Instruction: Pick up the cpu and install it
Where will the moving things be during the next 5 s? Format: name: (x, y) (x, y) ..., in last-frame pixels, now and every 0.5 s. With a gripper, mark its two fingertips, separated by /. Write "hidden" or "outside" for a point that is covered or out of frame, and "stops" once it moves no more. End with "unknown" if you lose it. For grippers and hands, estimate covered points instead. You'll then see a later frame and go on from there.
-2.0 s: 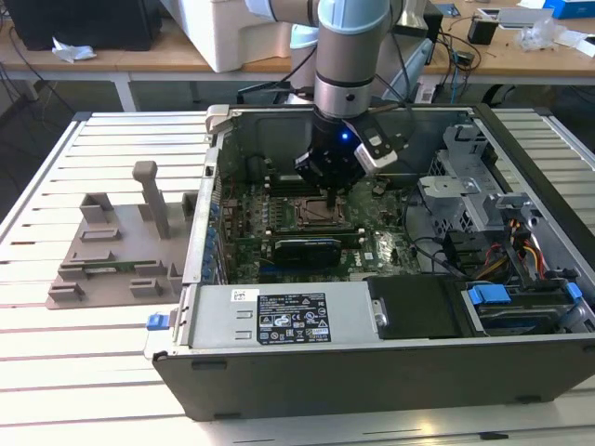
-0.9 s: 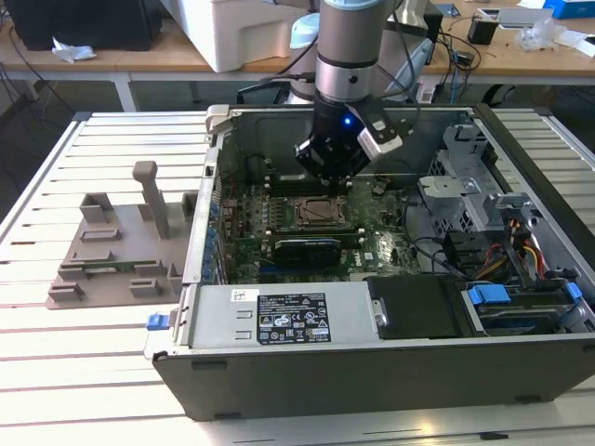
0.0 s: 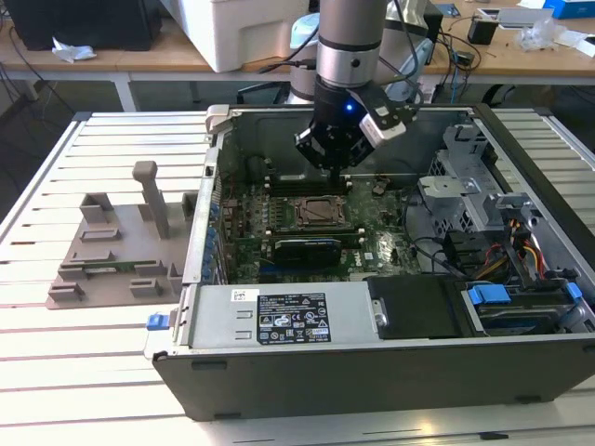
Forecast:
gripper: (332, 185)/(331, 185) (332, 182)/(332, 182) (333, 175)/(333, 175) (334, 169)/(333, 169) (335, 161)/(334, 161) (336, 153)/(335, 153) (336, 146)/(336, 146) (337, 145)/(336, 145) (337, 144)/(336, 145) (338, 153)/(338, 153) (338, 165)/(337, 165)

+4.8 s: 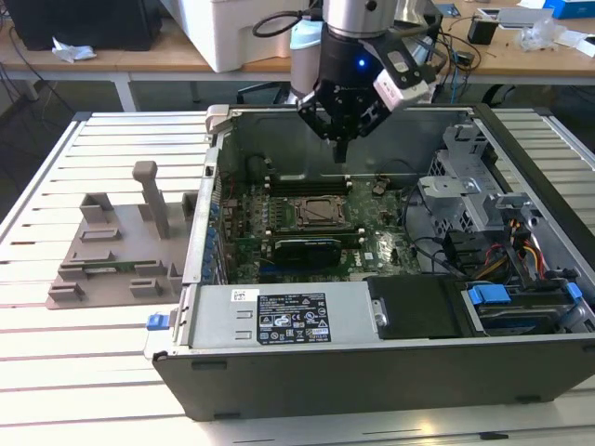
gripper: (338, 161)/(337, 161) (337, 172)/(337, 172) (335, 171)/(335, 171) (333, 162)/(333, 162) (333, 165)/(332, 165) (332, 172)/(332, 172) (331, 177)/(331, 177) (331, 184)/(330, 184) (329, 195)/(329, 195) (327, 206)/(327, 206) (322, 212)/(322, 212)

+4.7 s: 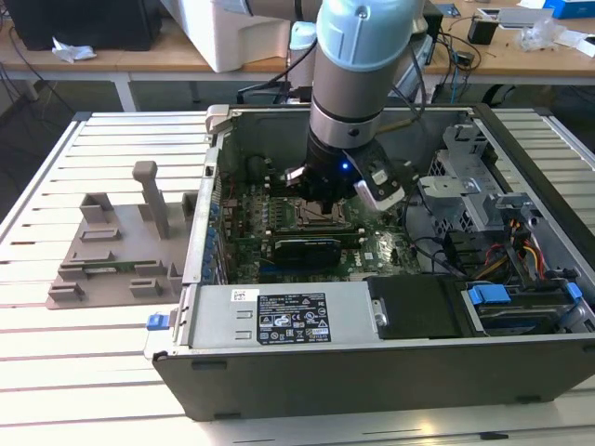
gripper: (326, 208)/(325, 208) (318, 215)/(318, 215) (313, 221)/(313, 221) (304, 225)/(303, 225) (293, 227)/(292, 227) (289, 228)/(289, 228) (289, 226)/(288, 226) (288, 227)/(288, 227) (289, 226)/(288, 226) (298, 217)/(297, 217) (315, 210)/(314, 210)

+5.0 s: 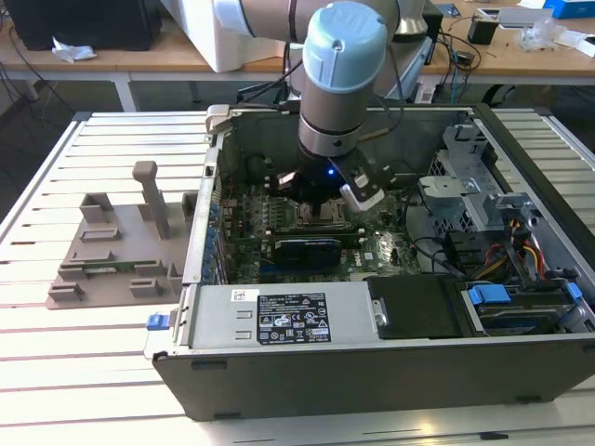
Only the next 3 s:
gripper: (315, 210)/(314, 210) (322, 206)/(322, 206) (323, 206)/(323, 206) (324, 208)/(324, 208) (324, 204)/(324, 204) (326, 190)/(325, 190) (327, 177)/(327, 177)

